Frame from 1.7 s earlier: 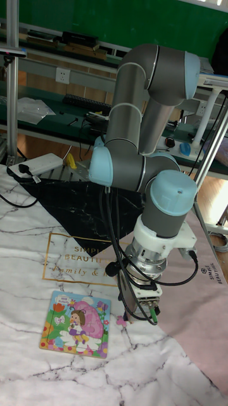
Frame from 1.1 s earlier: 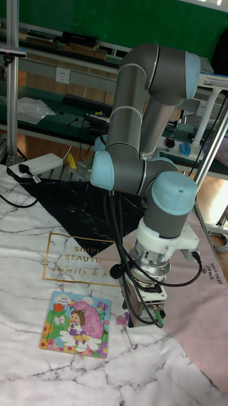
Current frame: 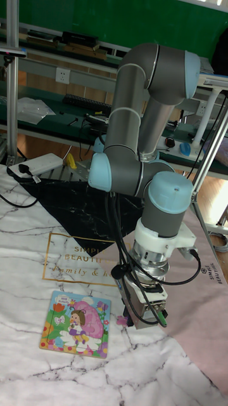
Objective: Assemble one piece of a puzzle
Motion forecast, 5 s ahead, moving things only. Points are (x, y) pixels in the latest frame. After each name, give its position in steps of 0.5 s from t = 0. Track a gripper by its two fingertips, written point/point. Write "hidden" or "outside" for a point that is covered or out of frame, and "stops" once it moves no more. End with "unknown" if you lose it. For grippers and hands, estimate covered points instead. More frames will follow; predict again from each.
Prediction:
robot gripper: (130, 326)/(124, 315) (129, 329)/(123, 313) (129, 331)/(121, 312) (128, 329)/(120, 310) (127, 331)/(119, 312) (127, 332)/(119, 313) (127, 332)/(119, 313) (127, 332)/(118, 313) (127, 332)/(118, 313) (127, 333)/(118, 314) (126, 331)/(119, 315)

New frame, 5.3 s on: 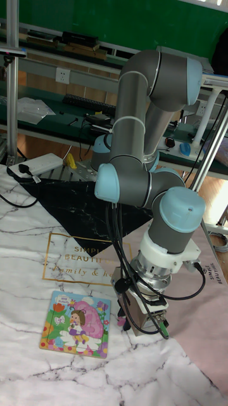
pink and purple puzzle piece: (124, 320) (118, 317) (111, 314) (105, 310) (88, 313) hidden hidden hidden hidden hidden (77, 326)
robot gripper: (125, 330)/(120, 316) (119, 326)/(114, 312) (112, 322)/(108, 308) (105, 319)/(102, 304) (88, 322)/(86, 307) (77, 325)/(79, 310) (75, 327)/(78, 312) (76, 328)/(80, 314) (75, 328)/(79, 313) (73, 328)/(80, 317) (70, 329)/(82, 323)

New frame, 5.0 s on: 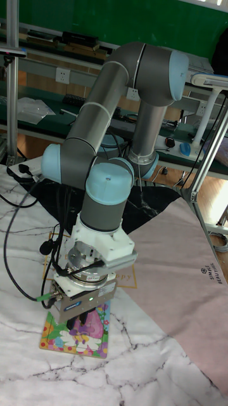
pink and purple puzzle piece: (77, 326) (80, 322) (83, 318) (83, 317) (83, 318) (84, 322) (84, 325) stops
robot gripper: (70, 329)/(82, 323) (73, 324)/(86, 321) (75, 319)/(90, 318) (75, 317)/(90, 317) (75, 318)/(90, 318) (76, 322)/(91, 322) (76, 325)/(91, 324) (75, 323)/(90, 323) (74, 319)/(91, 321) (80, 321)/(101, 322) (86, 325)/(112, 324)

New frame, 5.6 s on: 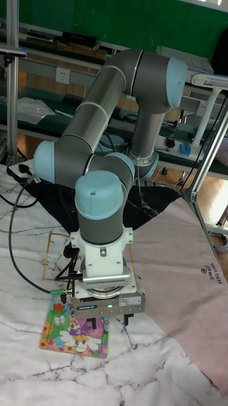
pink and purple puzzle piece: (84, 326) (84, 326) (84, 326) (84, 326) (83, 326) (83, 326) (81, 326) (79, 325) stops
robot gripper: (94, 329)/(126, 325) (95, 328)/(126, 324) (94, 328)/(126, 324) (94, 329)/(125, 325) (94, 330)/(125, 326) (94, 331)/(125, 327) (91, 332)/(123, 328) (89, 332)/(121, 328) (89, 332)/(121, 328) (91, 330)/(123, 327) (86, 327)/(121, 323)

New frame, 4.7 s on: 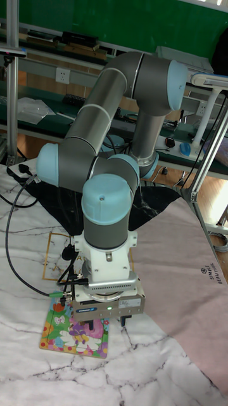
robot gripper: (91, 330)/(123, 326) (83, 325)/(120, 321) (75, 321)/(117, 315) (67, 316)/(114, 310) (67, 319)/(114, 312) (68, 321)/(115, 314) (69, 321)/(115, 314) (69, 321)/(115, 314) (70, 321)/(116, 314) (72, 321)/(118, 314) (75, 321)/(121, 314)

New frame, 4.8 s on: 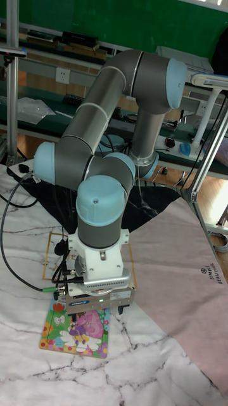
pink and purple puzzle piece: (81, 324) (82, 324) (84, 325) (86, 325) (86, 325) (86, 325) (86, 325) (86, 325) stops
robot gripper: (74, 321)/(120, 314) (75, 321)/(121, 314) (76, 321)/(122, 314) (78, 322)/(124, 314) (86, 327)/(134, 318) (93, 330)/(140, 321) (96, 333)/(144, 323) (95, 333)/(142, 324) (94, 334)/(141, 324) (93, 334)/(140, 324) (92, 334)/(139, 325)

